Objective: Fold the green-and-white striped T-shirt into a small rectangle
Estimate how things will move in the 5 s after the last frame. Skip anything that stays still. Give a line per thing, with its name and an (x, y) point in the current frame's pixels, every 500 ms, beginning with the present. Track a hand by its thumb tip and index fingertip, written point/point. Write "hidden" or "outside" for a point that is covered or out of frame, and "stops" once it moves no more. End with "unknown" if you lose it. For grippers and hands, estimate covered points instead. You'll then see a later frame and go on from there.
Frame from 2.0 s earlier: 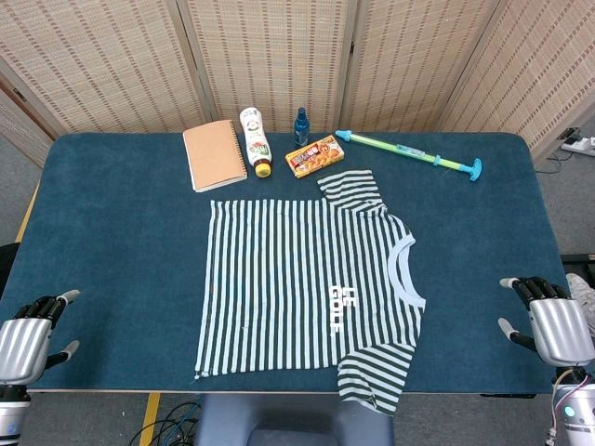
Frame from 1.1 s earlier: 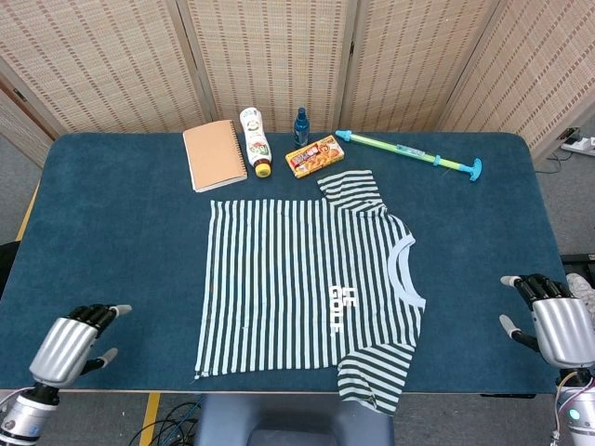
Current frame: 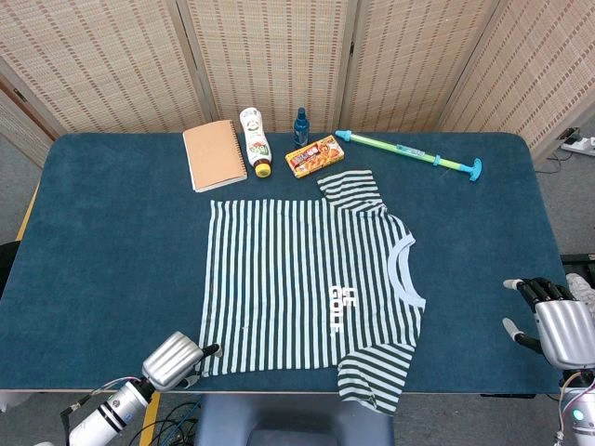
left robot hand: (197, 378)/(219, 353) (202, 378)/(223, 352) (208, 368)/(228, 341) (213, 359)/(224, 343) (215, 353)/(220, 348) (216, 352)/(222, 347) (214, 352)/(220, 347) (212, 351)/(217, 347) stops
right robot hand: (506, 321)/(506, 283) (509, 322)/(509, 284) (510, 323)/(512, 286) (509, 322)/(511, 285) (506, 323)/(507, 286) (469, 338)/(460, 304) (439, 353)/(428, 329) (421, 353)/(410, 332) (413, 349)/(403, 331) (407, 347)/(396, 334) (403, 344)/(396, 335)

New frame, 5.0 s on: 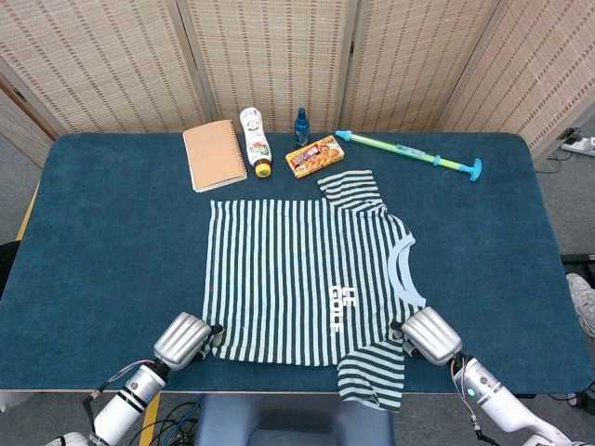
green-and-white striped T-shirt: (314, 286) (312, 280) (306, 290) (301, 310) (302, 334) (301, 344) (305, 324) (304, 314) (303, 305) (301, 301) (300, 299)
left robot hand: (209, 348)/(215, 344) (193, 337)/(199, 332) (181, 358)/(186, 351) (166, 390)/(174, 382) (162, 415)/(170, 407) (159, 430)/(168, 421) (172, 383)/(179, 376) (184, 344)/(190, 337) (185, 312)/(192, 306) (187, 298)/(194, 291) (188, 288)/(196, 281)
right robot hand: (403, 344)/(396, 335) (399, 343)/(392, 333) (401, 359)/(395, 350) (416, 384)/(408, 373) (429, 409)/(419, 397) (434, 419)/(426, 408) (420, 388)/(413, 377) (407, 349)/(401, 339) (396, 319)/(390, 308) (385, 307)/(379, 297) (384, 299)/(379, 289)

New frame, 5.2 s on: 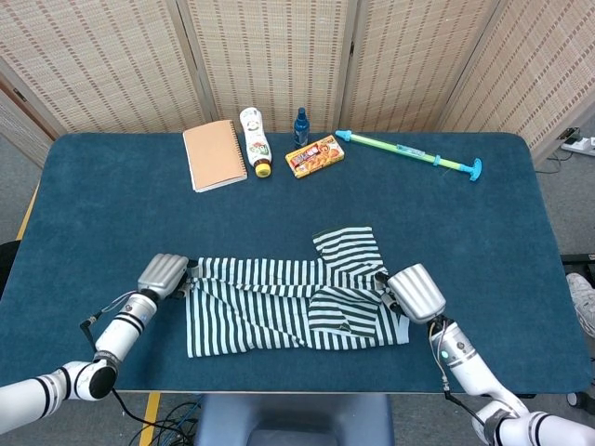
left robot hand: (189, 285)/(196, 277) (189, 282)/(194, 273) (189, 277)/(193, 270) (188, 274)/(193, 265) (186, 269)/(193, 235) (181, 267)/(188, 223) (175, 267)/(181, 222) (172, 271)/(177, 226) stops
right robot hand: (384, 296)/(378, 286) (387, 292)/(381, 281) (386, 289)/(382, 279) (387, 287)/(382, 277) (388, 285)/(383, 275) (388, 288)/(382, 273) (387, 294)/(380, 271) (382, 328)/(377, 313) (376, 332)/(371, 318) (373, 336)/(368, 323) (370, 338)/(363, 324)

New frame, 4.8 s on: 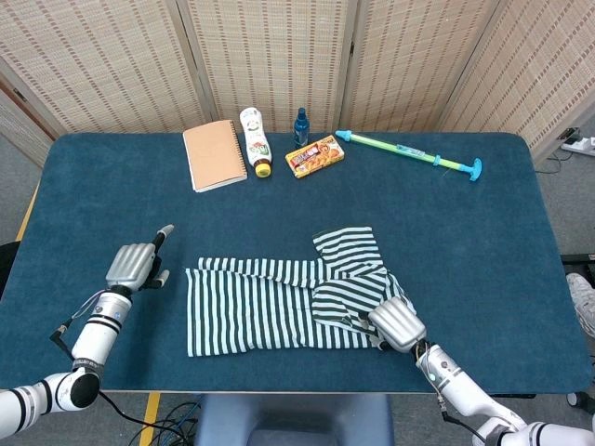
left robot hand: (167, 272)/(172, 227) (168, 272)/(173, 227) (167, 272)/(172, 226) (167, 271)/(171, 224) (162, 282)/(167, 234) (153, 292)/(158, 243) (152, 296)/(156, 248) (150, 297)/(153, 249) stops
right robot hand: (371, 338)/(364, 325) (369, 335)/(362, 321) (368, 326)/(361, 313) (370, 297)/(365, 287) (367, 265)/(362, 254) (358, 245)/(354, 234) (357, 235)/(353, 225) (354, 236)/(345, 209) (352, 239)/(341, 213) (351, 242)/(340, 217) (355, 243)/(348, 223)

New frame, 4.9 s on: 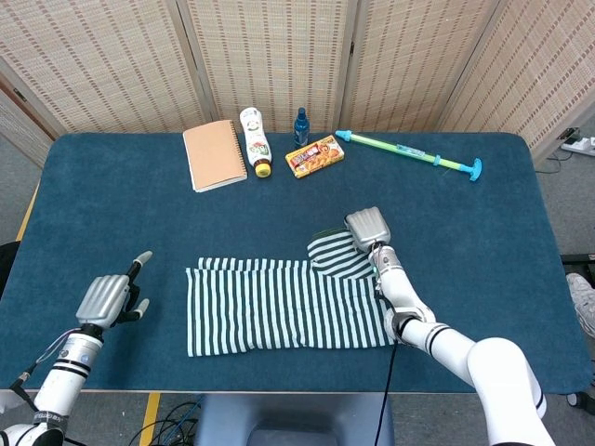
left robot hand: (147, 301)/(151, 253) (149, 300)/(152, 253) (148, 300)/(151, 253) (148, 301)/(151, 254) (149, 303)/(152, 255) (150, 302)/(153, 255) (153, 303)/(156, 255) (154, 304)/(159, 255) (154, 305)/(158, 257) (153, 303)/(157, 256) (154, 295)/(161, 246)
right robot hand: (354, 243)/(347, 223) (359, 240)/(352, 224) (357, 238)/(350, 220) (358, 239)/(351, 222) (358, 239)/(351, 224) (356, 239)/(351, 227) (364, 264)/(359, 253) (371, 290)/(364, 280) (370, 310)/(358, 296) (375, 317)/(360, 299) (382, 300)/(363, 278)

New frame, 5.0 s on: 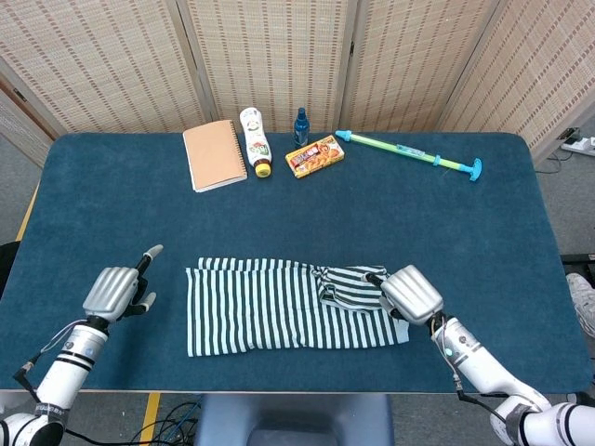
left robot hand: (154, 295)/(161, 246) (177, 286)/(191, 258) (196, 287)/(210, 264) (192, 283)/(204, 263) (192, 280)/(200, 264) (188, 282)/(197, 267) (190, 280)/(198, 268) (193, 276)/(198, 266) (194, 272)/(198, 264) (190, 264)/(194, 255) (188, 259)/(194, 243)
right robot hand: (382, 300)/(363, 278) (402, 284)/(386, 259) (408, 284)/(392, 259) (413, 284)/(397, 260) (416, 284)/(402, 260) (416, 284)/(402, 260) (418, 285)/(404, 261) (419, 285)/(405, 261) stops

